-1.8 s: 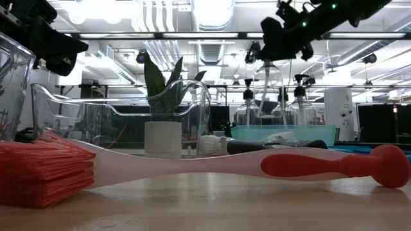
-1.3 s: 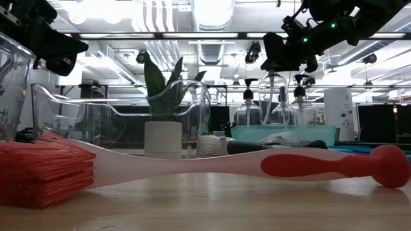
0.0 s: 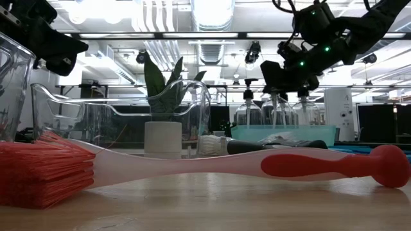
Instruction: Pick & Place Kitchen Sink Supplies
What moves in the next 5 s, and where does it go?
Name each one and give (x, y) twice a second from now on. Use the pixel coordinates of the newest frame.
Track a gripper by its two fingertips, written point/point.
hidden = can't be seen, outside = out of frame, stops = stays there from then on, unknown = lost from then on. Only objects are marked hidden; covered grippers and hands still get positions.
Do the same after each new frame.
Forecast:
robot's right gripper: (263, 92)/(270, 93) (263, 88)/(273, 89) (260, 71)/(273, 74) (257, 52)/(266, 58) (254, 30)/(260, 40) (254, 24)/(259, 36) (258, 9)/(258, 26) (269, 20)/(267, 41) (274, 80)/(285, 92) (270, 123)/(286, 125) (281, 147)/(298, 145)

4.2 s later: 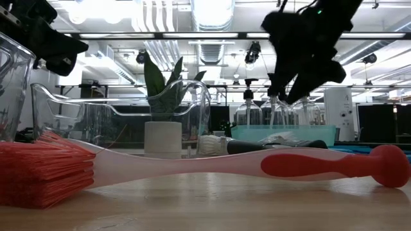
black dish brush with hanging loop: (295, 145) (296, 145) (296, 145) (300, 146) (306, 146) (305, 139) (265, 75) (212, 33) (158, 45) (134, 65) (123, 67)
robot's right gripper: (273, 97)/(287, 105) (275, 136)/(291, 135) (280, 150)/(296, 148) (286, 157)/(300, 155) (286, 159)/(297, 156) (285, 143)/(290, 143) (273, 94)/(276, 96) (206, 14)/(206, 17) (160, 58)/(160, 56) (151, 67)/(150, 63) (136, 75)/(137, 71)

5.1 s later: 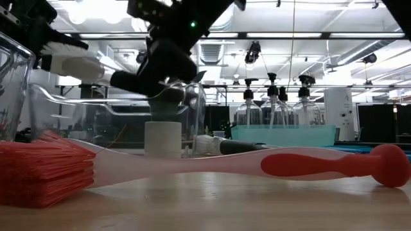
black dish brush with hanging loop: (122, 77) (133, 88) (145, 101) (154, 122) (152, 137) (149, 139) (146, 140) (141, 140) (137, 140) stops
clear plastic bin: (118, 126) (134, 125) (147, 124) (152, 124) (151, 123) (151, 123) (148, 123) (143, 123) (138, 123) stops
robot's right gripper: (136, 87)/(137, 83) (141, 111)/(143, 107) (151, 106)/(153, 103) (153, 117)/(157, 111) (144, 104)/(147, 96) (189, 66)/(196, 67) (244, 79)/(254, 83) (231, 103)/(239, 105) (227, 115)/(234, 114) (247, 126)/(255, 125) (235, 123)/(255, 126)

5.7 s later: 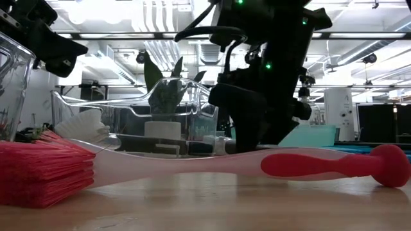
black dish brush with hanging loop: (135, 141) (134, 141) (132, 141) (132, 141) (132, 141) (132, 141) (138, 141) (146, 141) stops
black dish brush with round white head: (243, 148) (239, 112) (235, 77) (187, 36) (152, 42) (133, 67) (143, 94) (155, 111) (159, 121) stops
clear plastic bin: (136, 123) (135, 122) (135, 122) (134, 121) (134, 121) (134, 121) (141, 122) (150, 123) stops
robot's right gripper: (243, 163)/(261, 159) (283, 152)/(288, 148) (275, 93)/(278, 91) (215, 46)/(217, 47) (183, 62)/(185, 61) (171, 88)/(173, 85) (175, 108)/(178, 105) (177, 109)/(182, 105) (175, 45)/(182, 50) outside/(193, 18) (221, 126)/(206, 127)

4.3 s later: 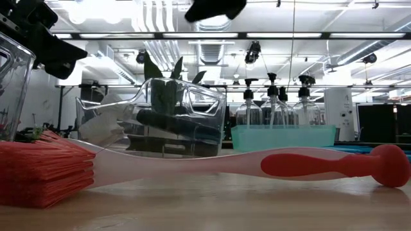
red and white dish brush: (196, 167) (196, 167) (196, 167) (188, 163) (185, 33) (170, 39) (163, 73) (166, 102) (169, 110) stops
robot's left gripper: (83, 55)/(83, 55) (83, 55)/(83, 55) (83, 55)/(83, 55) (83, 55)/(83, 55) (83, 55)/(83, 55) (83, 55)/(83, 55) (83, 56)/(83, 56) (83, 56)/(83, 56) (83, 56)/(83, 56) (83, 56)/(83, 56) (88, 36)/(88, 36)
robot's right gripper: (192, 2)/(188, 21) (211, 75)/(200, 87) (231, 180)/(215, 169) (223, 170)/(220, 168) (193, 45)/(193, 47) (169, 47)/(171, 48) (160, 83)/(162, 83) (159, 88)/(164, 89) (152, 53)/(156, 55) (184, 15)/(184, 16) outside

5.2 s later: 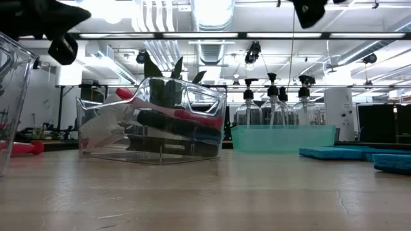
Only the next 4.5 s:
robot's left gripper: (90, 15)/(90, 15) (101, 34)/(100, 27) (61, 70)/(73, 59) (4, 109)/(17, 114) outside outside/(2, 127) outside/(8, 128) outside/(18, 128) stops
robot's right gripper: outside (304, 13)/(304, 13) (309, 29)/(309, 29) (317, 35)/(317, 35) stops

